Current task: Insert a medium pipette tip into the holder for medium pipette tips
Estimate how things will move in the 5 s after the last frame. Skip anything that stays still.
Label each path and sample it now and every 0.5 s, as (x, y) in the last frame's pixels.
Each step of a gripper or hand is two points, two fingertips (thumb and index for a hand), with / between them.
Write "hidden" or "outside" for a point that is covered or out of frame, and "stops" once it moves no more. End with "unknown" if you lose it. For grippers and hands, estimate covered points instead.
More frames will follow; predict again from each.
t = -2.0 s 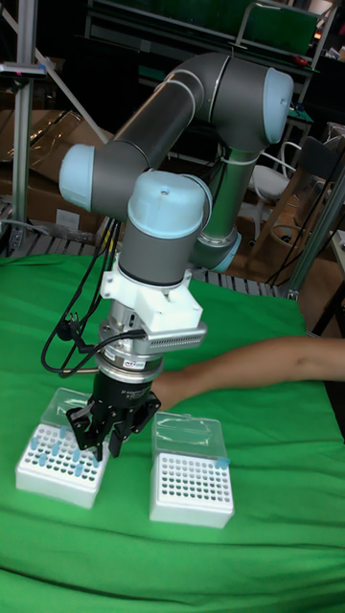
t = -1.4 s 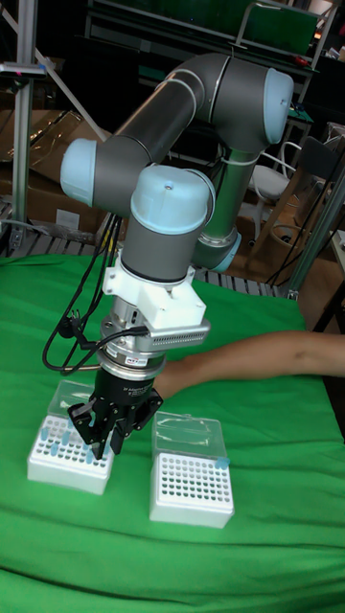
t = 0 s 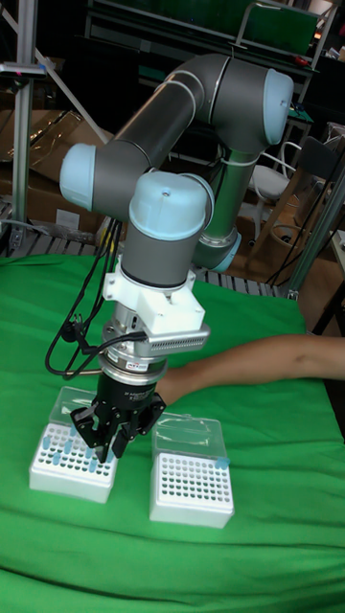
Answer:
white pipette tip box with clear lid: (78, 447) (77, 448) (76, 449) (76, 449) (76, 449) (75, 448) (74, 448) (74, 447) (73, 444) (73, 442) (73, 442)
white pipette tip box with clear lid: (191, 471) (191, 471) (191, 471) (190, 471) (190, 471) (189, 471) (189, 472) (188, 471) (186, 470) (184, 469) (181, 468)
light blue pipette tip: (109, 460) (108, 461) (107, 462) (107, 462) (107, 462) (106, 462) (106, 462) (113, 451) (124, 435) (136, 418) (160, 422)
light blue pipette tip: (92, 470) (91, 471) (91, 471) (91, 471) (90, 471) (89, 471) (88, 471) (88, 470) (88, 467) (88, 465) (88, 464)
light blue pipette tip: (88, 456) (88, 457) (87, 457) (87, 457) (86, 457) (85, 457) (84, 457) (84, 455) (84, 453) (84, 450) (84, 450)
black two-finger gripper: (102, 462)/(118, 457) (103, 461)/(120, 456) (105, 460)/(122, 455) (106, 464)/(122, 461) (106, 466)/(120, 463) (106, 466)/(117, 464) (105, 466)/(115, 465) (113, 455)/(122, 453) (126, 435)/(135, 434) (139, 416)/(148, 415) (163, 420)/(172, 419)
human hand: (124, 419)/(118, 413) (125, 419)/(119, 412) (125, 420)/(120, 412) (205, 436)/(192, 435) (221, 439)/(207, 441) (222, 439)/(209, 442) (222, 439)/(210, 444) (221, 438)/(210, 443) (219, 437)/(209, 442) (217, 435)/(207, 440) (215, 434)/(206, 439)

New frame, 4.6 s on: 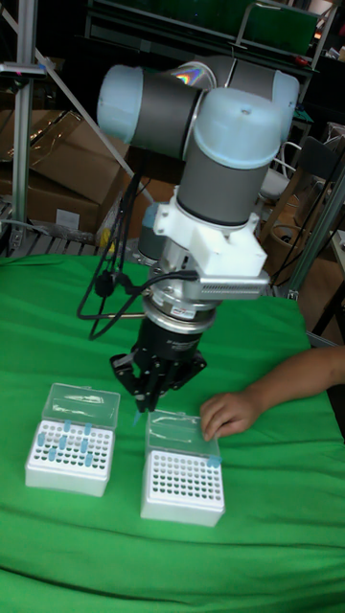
white pipette tip box with clear lid: (183, 469) (181, 468) (178, 466) stops
light blue pipette tip: (139, 414) (165, 424) (191, 434) (202, 440) (202, 445) (202, 449) (201, 454) (199, 459) (198, 463) stops
black two-finger gripper: (142, 412)/(151, 411) (168, 422)/(177, 422) (194, 433)/(203, 432) (204, 439)/(213, 438) (204, 443)/(213, 442) (204, 447)/(213, 447) (202, 449)/(213, 449) (198, 448)/(211, 447) (185, 448)/(201, 447) (140, 455)/(156, 452) (116, 459)/(132, 454)
human hand: (216, 435)/(207, 440) (215, 434)/(206, 439) (214, 433)/(204, 437) (214, 433)/(204, 437) (215, 433)/(204, 437) (215, 433)/(205, 438) (215, 434)/(205, 438) (215, 433)/(205, 438) (216, 433)/(205, 438) (216, 434)/(204, 437) (185, 424)/(175, 426)

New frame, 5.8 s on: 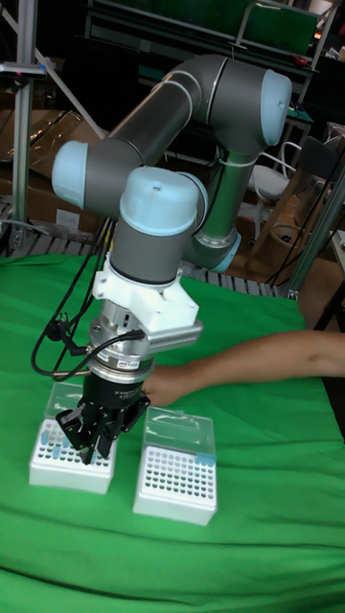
light blue pipette tip: (92, 462) (94, 461) (96, 460) (99, 450) (102, 441) (129, 433) (162, 423) (181, 430) (196, 442) (194, 445) (194, 447)
light blue pipette tip: (87, 448) (88, 447) (89, 446) (91, 444) stops
black two-finger gripper: (87, 464)/(103, 457) (90, 464)/(103, 459) (94, 464)/(103, 462) (98, 451)/(107, 449) (102, 438)/(112, 436) (129, 430)/(138, 428) (163, 419)/(171, 417) (183, 426)/(191, 424) (199, 436)/(208, 434) (197, 440)/(205, 438) (196, 442)/(204, 440)
human hand: (124, 405)/(116, 403) (170, 415)/(157, 411) (216, 426)/(199, 420) (214, 429)/(202, 428) (213, 433)/(205, 436) (212, 432)/(204, 436) stops

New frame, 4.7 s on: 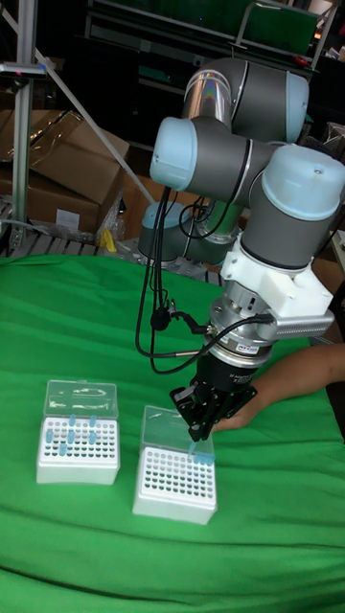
white pipette tip box with clear lid: (176, 466) (176, 467) (176, 468) (176, 468) (176, 468) (176, 468) (176, 468) (181, 469) (191, 472) (201, 474) (192, 456)
light blue pipette tip: (196, 462) (196, 463) (196, 464) (196, 464) (196, 464) (196, 464) (196, 464) (202, 466) (212, 468) (222, 471) (212, 450)
light blue pipette tip: (194, 446) (194, 447) (194, 448) (194, 449) (193, 450) (192, 454) (190, 462) (196, 465) (205, 467) (215, 470) (205, 449)
black two-finger gripper: (196, 441)/(204, 440) (196, 443)/(204, 441) (196, 444)/(204, 442) (196, 444)/(205, 442) (195, 445)/(204, 444) (193, 447)/(203, 445) (188, 449)/(201, 446) (166, 446)/(180, 442) (130, 440)/(146, 435) (93, 435)/(112, 428) (87, 440)/(105, 434)
human hand: (211, 429)/(202, 434) (212, 430)/(203, 434) (212, 430)/(203, 435) (212, 430)/(203, 435) (212, 430)/(203, 435) (212, 431)/(203, 435) (212, 431)/(204, 435) (218, 433)/(209, 437) (226, 437)/(219, 440) (235, 441)/(229, 442) (224, 428)/(214, 424)

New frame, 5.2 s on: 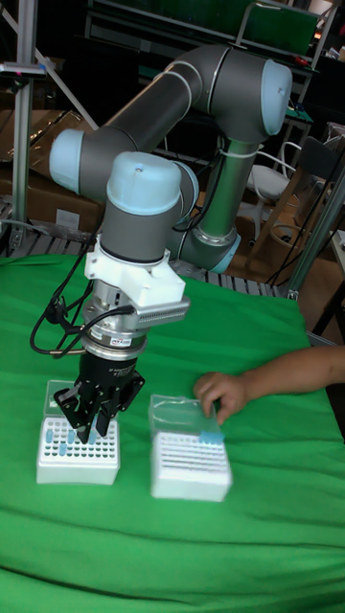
white pipette tip box with clear lid: (189, 449) (191, 488) (170, 502) (148, 508) (149, 506) stops
light blue pipette tip: (208, 442) (212, 486) (191, 501) (170, 508) (171, 506) stops
light blue pipette tip: (202, 441) (206, 484) (184, 499) (163, 504) (164, 503) stops
light blue pipette tip: (92, 442) (92, 442) (92, 442) (93, 440) (98, 430) (103, 420) (127, 422) (152, 429) (159, 453) (166, 477) (170, 491)
black two-finger gripper: (84, 443)/(102, 436) (86, 445)/(102, 439) (88, 447)/(101, 442) (92, 445)/(101, 442) (99, 432)/(108, 429) (106, 419)/(115, 416) (131, 421)/(140, 419) (157, 428)/(166, 426) (164, 451)/(174, 449) (172, 475)/(181, 472) (175, 488)/(185, 486)
human hand: (219, 423)/(208, 417) (226, 454)/(217, 454) (216, 471)/(209, 472) (205, 481)/(199, 482) (205, 475)/(199, 477) (206, 469)/(200, 471) stops

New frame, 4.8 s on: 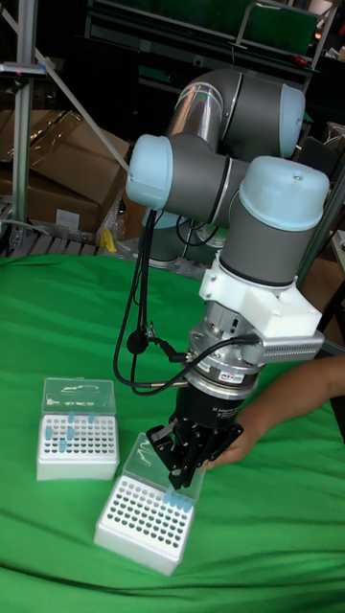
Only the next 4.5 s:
white pipette tip box with clear lid: (150, 504) (151, 504) (151, 505) (151, 504) (150, 504) (150, 504) (150, 504) (154, 500) (157, 483) (160, 456)
light blue pipette tip: (173, 504) (173, 504) (174, 505) (173, 505) (173, 504) (173, 504) (173, 504) (177, 500) (179, 482) (181, 453)
light blue pipette tip: (166, 501) (166, 501) (167, 501) (166, 501) (166, 501) (166, 501) (166, 501) (170, 497) (173, 479) (174, 451)
light blue pipette tip: (170, 492) (169, 490) (167, 489) (165, 489) (163, 490) (161, 493) (159, 498) (163, 495) (166, 477) (168, 449)
black two-finger gripper: (176, 489)/(186, 486) (174, 487)/(184, 484) (172, 485)/(182, 483) (170, 485)/(181, 482) (168, 485)/(179, 482) (155, 481)/(168, 477) (135, 473)/(151, 468) (109, 441)/(126, 436) (95, 423)/(111, 418) (88, 415)/(105, 411)
human hand: (205, 467)/(199, 471) (206, 468)/(200, 472) (206, 468)/(200, 473) (207, 468)/(201, 473) (207, 469)/(201, 473) (207, 469)/(201, 473) (208, 469)/(202, 473) (208, 469)/(203, 468) (206, 454)/(201, 451) (201, 430)/(196, 426)

